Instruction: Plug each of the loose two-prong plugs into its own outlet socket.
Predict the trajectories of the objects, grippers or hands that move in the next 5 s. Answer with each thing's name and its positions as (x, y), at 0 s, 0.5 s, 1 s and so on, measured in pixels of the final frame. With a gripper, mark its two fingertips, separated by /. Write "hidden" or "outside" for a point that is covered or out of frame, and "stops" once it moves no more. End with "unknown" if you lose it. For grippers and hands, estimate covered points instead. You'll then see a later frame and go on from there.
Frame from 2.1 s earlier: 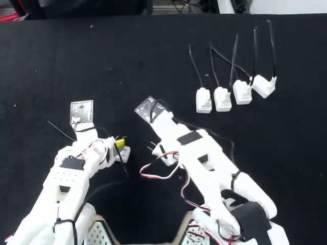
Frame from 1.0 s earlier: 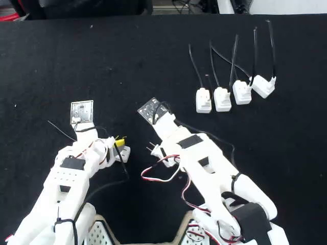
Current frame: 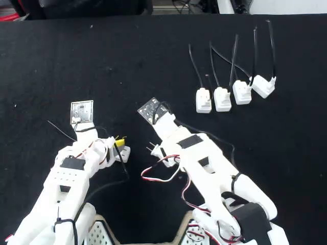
white two-prong plug: (157, 151) (157, 151) (157, 151) (157, 151) (157, 151) (157, 151) hidden hidden (157, 151) (155, 151) (162, 142)
left gripper: (124, 143)/(115, 140) (124, 143)/(115, 140) (124, 143)/(115, 140) (124, 143)/(115, 140) (125, 144)/(116, 141) (127, 145)/(118, 141) (125, 140)/(116, 136) (117, 127)/(107, 125) (112, 127)/(102, 122) (112, 133)/(102, 124) (112, 133)/(102, 125)
right gripper: (155, 155)/(160, 147) (155, 155)/(160, 147) (155, 155)/(160, 147) (156, 155)/(160, 147) (156, 155)/(160, 147) (155, 155)/(159, 148) (154, 156)/(159, 148) (155, 155)/(160, 147) (155, 155)/(160, 147) (153, 155)/(158, 148) (161, 146)/(165, 139)

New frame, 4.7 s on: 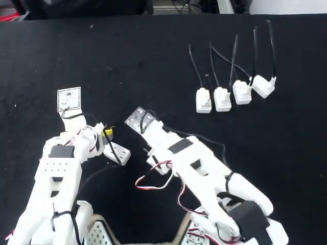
white two-prong plug: (154, 152) (168, 136) (165, 139) (163, 143) (162, 148) (161, 150) (147, 147) (125, 140) (124, 141) (131, 139) hidden
left gripper: (112, 133)/(102, 125) (112, 133)/(102, 125) (112, 133)/(102, 125) (112, 133)/(102, 125) (112, 133)/(102, 125) (112, 133)/(102, 125) (113, 131)/(103, 126) (115, 126)/(105, 129) (118, 126)/(108, 130) (113, 126)/(103, 130) (104, 130)/(94, 129)
right gripper: (152, 156)/(157, 149) (166, 140)/(171, 133) (164, 144)/(168, 136) (161, 147)/(166, 140) (160, 152)/(165, 144) (159, 154)/(164, 147) (145, 151)/(150, 143) (122, 145)/(126, 137) (120, 146)/(125, 138) (128, 144)/(133, 136) (125, 148)/(129, 141)

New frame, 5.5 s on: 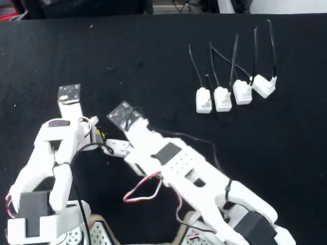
white outlet socket block: (117, 148) (122, 156) (124, 155) (129, 143) (128, 146) stops
white two-prong plug: (133, 149) (134, 139) hidden (140, 138) (138, 128) (129, 128) (134, 135) (138, 140) (139, 136) (138, 134) (142, 140)
left gripper: (104, 138)/(96, 119) (107, 139)/(100, 113) (100, 137)/(92, 117) (110, 145)/(106, 120) (102, 146)/(95, 121) (96, 154)/(87, 131) stops
right gripper: (130, 153)/(135, 145) (132, 144)/(137, 136) (131, 156)/(136, 149) (138, 143)/(143, 135) (136, 133)/(141, 125) (127, 131)/(133, 125) (131, 138)/(138, 132) (135, 143)/(141, 137) (136, 139)/(142, 133) (135, 137)/(141, 132) (139, 143)/(145, 137)

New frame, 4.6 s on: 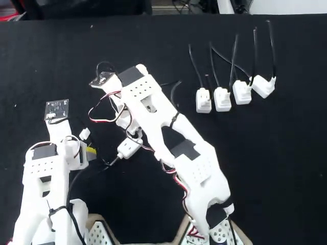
white two-prong plug: (138, 134) (143, 141) (144, 141) hidden hidden hidden (135, 131) (126, 139) (128, 138) stops
left gripper: (96, 154)/(87, 131) (96, 154)/(87, 131) (96, 154)/(87, 131) (96, 154)/(87, 131) (96, 154)/(87, 131) (95, 147)/(85, 127) (95, 120)/(81, 112) (123, 118)/(111, 121) (124, 120)/(113, 123) (124, 122)/(114, 125) (124, 122)/(114, 125)
right gripper: (135, 137)/(141, 132) (140, 144)/(146, 138) (141, 144)/(148, 138) (147, 142)/(153, 136) (156, 140)/(162, 134) (157, 133)/(163, 126) (132, 137)/(137, 129) (123, 144)/(128, 136) (124, 144)/(129, 135) stops

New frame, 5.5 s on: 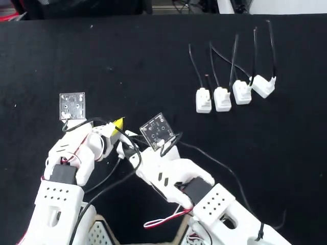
white two-prong plug: (126, 137) (127, 136) (138, 138) (135, 132) (127, 127) (134, 130) (138, 126) (137, 128) (135, 131) (134, 133) hidden
left gripper: (123, 121)/(113, 125) (123, 121)/(113, 125) (113, 125)/(103, 128) (99, 147)/(91, 136) (95, 152)/(86, 137) (94, 152)/(86, 137) (90, 152)/(81, 136) stops
right gripper: (124, 142)/(129, 134) (125, 142)/(130, 134) (135, 144)/(140, 136) (133, 137)/(139, 129) (124, 130)/(130, 124) (130, 133)/(137, 127) (135, 129)/(141, 122) (134, 131)/(140, 125) (132, 133)/(139, 128) (132, 134)/(138, 129) (136, 130)/(143, 125)

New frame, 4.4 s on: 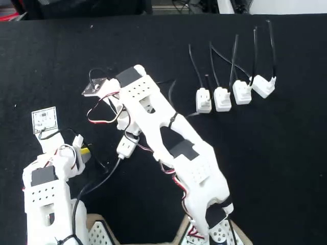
white two-prong plug: (134, 133) hidden hidden hidden hidden (158, 145) (162, 146) (162, 144) (157, 141) (129, 136) (122, 138)
left gripper: (90, 152)/(80, 136) (90, 152)/(80, 136) (90, 152)/(80, 136) (90, 152)/(80, 136) (90, 152)/(80, 136) (90, 152)/(80, 136) (90, 152)/(80, 136) (90, 152)/(80, 136) (90, 152)/(80, 136) (87, 140)/(75, 131) (115, 121)/(103, 124)
right gripper: (131, 135)/(137, 130) (135, 131)/(142, 125) (147, 137)/(153, 131) (151, 144)/(157, 138) (153, 150)/(159, 144) (156, 149)/(162, 142) (160, 150)/(166, 143) (160, 148)/(166, 141) (155, 145)/(160, 138) (127, 141)/(132, 133) (120, 143)/(125, 135)

